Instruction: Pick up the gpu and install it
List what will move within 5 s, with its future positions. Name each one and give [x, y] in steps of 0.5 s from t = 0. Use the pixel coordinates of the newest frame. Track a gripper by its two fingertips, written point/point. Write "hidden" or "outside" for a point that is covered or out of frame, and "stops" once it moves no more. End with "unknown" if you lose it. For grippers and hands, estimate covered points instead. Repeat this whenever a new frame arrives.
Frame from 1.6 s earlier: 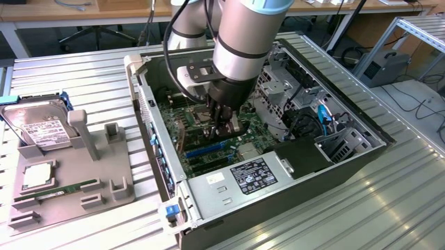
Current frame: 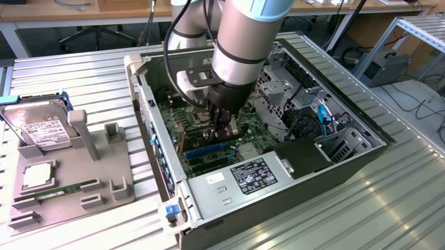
small black graphics card: [214, 138] [214, 138] [214, 139] [211, 139] [208, 140] stops
gripper: [213, 131]/[216, 138] [213, 132]/[216, 139] [214, 134]/[217, 141] [212, 133]/[215, 139] [204, 135]/[206, 141] [202, 137]/[204, 144] stops

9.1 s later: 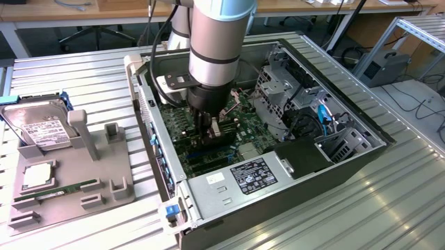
gripper: [199, 136]/[204, 147] [200, 128]/[205, 139] [200, 126]/[205, 137] [206, 127]/[208, 133] [213, 127]/[213, 128] [216, 126]/[216, 126] [216, 126]/[216, 126] [215, 126]/[216, 126] [216, 127]/[216, 128] [212, 129]/[212, 129] [208, 130]/[208, 131]

